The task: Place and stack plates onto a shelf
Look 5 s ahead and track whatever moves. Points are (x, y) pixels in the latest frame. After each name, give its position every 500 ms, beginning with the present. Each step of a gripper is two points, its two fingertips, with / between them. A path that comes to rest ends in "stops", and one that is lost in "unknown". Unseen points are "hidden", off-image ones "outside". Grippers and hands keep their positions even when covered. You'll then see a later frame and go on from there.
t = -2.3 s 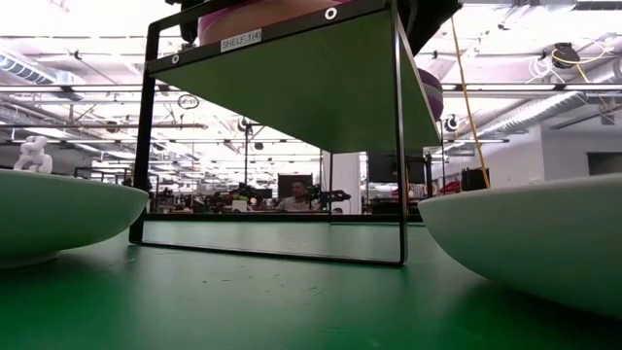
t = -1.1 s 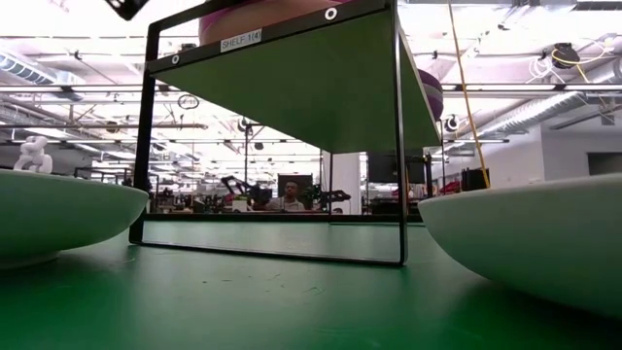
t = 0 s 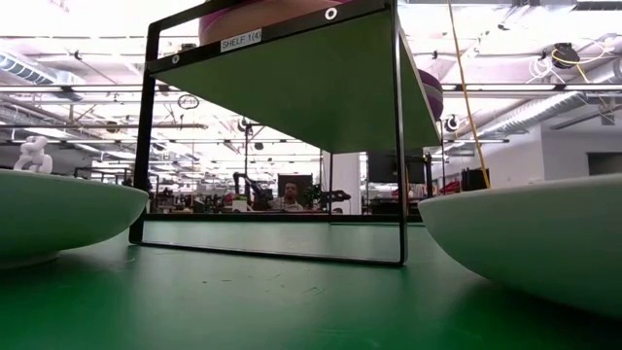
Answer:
white plate: (12, 215) (12, 215) (12, 215) (37, 217) (77, 46) hidden hidden hidden hidden hidden hidden
robot's right gripper: outside outside outside outside outside outside outside (490, 2)/(479, 4) (509, 11)/(498, 13) (513, 8)/(502, 10) (511, 5)/(499, 7)

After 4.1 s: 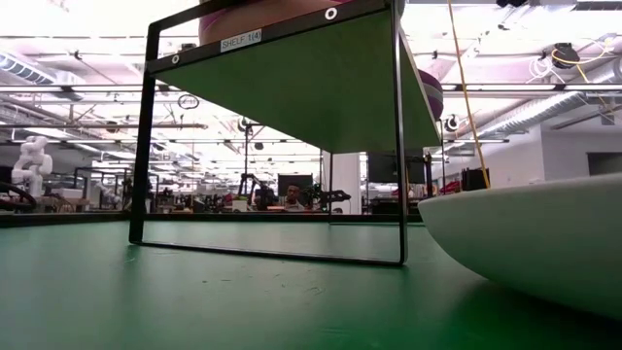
white plate: (595, 243) (595, 243) (595, 243) (595, 243) (595, 243) (595, 243) (595, 243) (595, 243) (591, 230) (587, 218) (578, 186)
robot's right gripper: (512, 9)/(501, 11) (513, 8)/(502, 10) outside/(496, 3) outside outside outside outside outside outside outside outside

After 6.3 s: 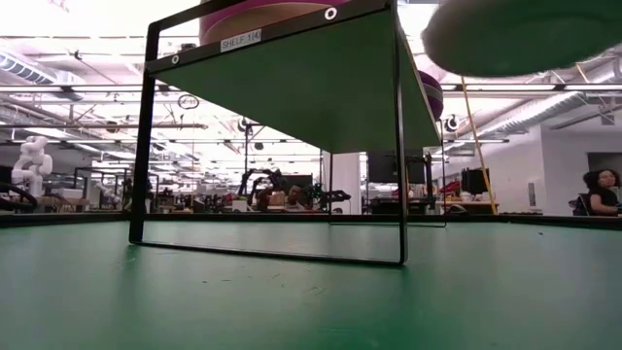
white plate: (533, 27) (452, 6) (409, 7) (382, 42) hidden hidden hidden hidden hidden hidden hidden
robot's right gripper: outside outside outside (404, 33)/(404, 33) (401, 66)/(401, 66) (401, 59)/(395, 59) outside outside outside (450, 11)/(450, 11) (457, 29)/(457, 29)

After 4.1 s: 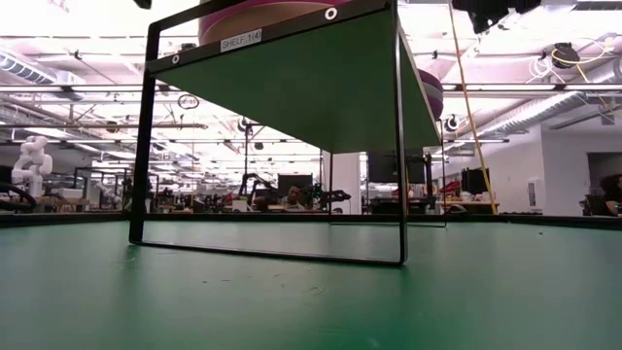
robot's left gripper: outside outside outside (158, 19)/(158, 18) (159, 59)/(159, 59) (158, 64)/(158, 64) (151, 68)/(151, 67) (138, 87)/(138, 87) (133, 82)/(133, 82) (125, 70)/(124, 70) (128, 60)/(128, 60)
robot's right gripper: outside (451, 12)/(451, 12) (460, 32)/(460, 32) (466, 37)/(466, 37) (470, 50)/(470, 50) (472, 67)/(472, 67) (474, 73)/(474, 73) (475, 95)/(475, 95) (478, 96)/(478, 96) (480, 105)/(480, 105) (482, 103)/(482, 103)

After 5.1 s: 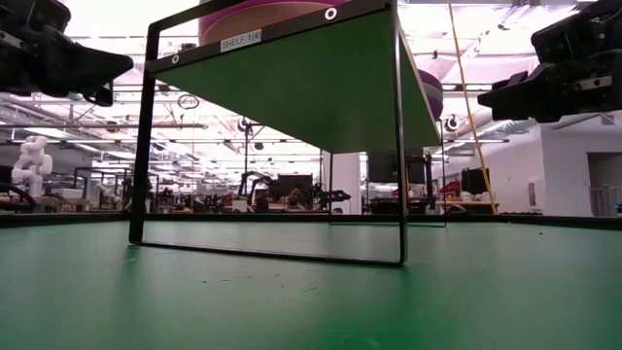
robot's left gripper: (129, 60)/(129, 60) (138, 68)/(138, 68) (139, 70)/(139, 70) (140, 70)/(139, 70) (138, 69)/(137, 69) (140, 71)/(140, 71) (146, 79)/(146, 79) (146, 80)/(146, 80) (146, 73)/(146, 73) stops
robot's right gripper: (484, 102)/(484, 102) (490, 101)/(490, 101) (490, 87)/(490, 87) (493, 81)/(493, 81) (504, 78)/(504, 78) stops

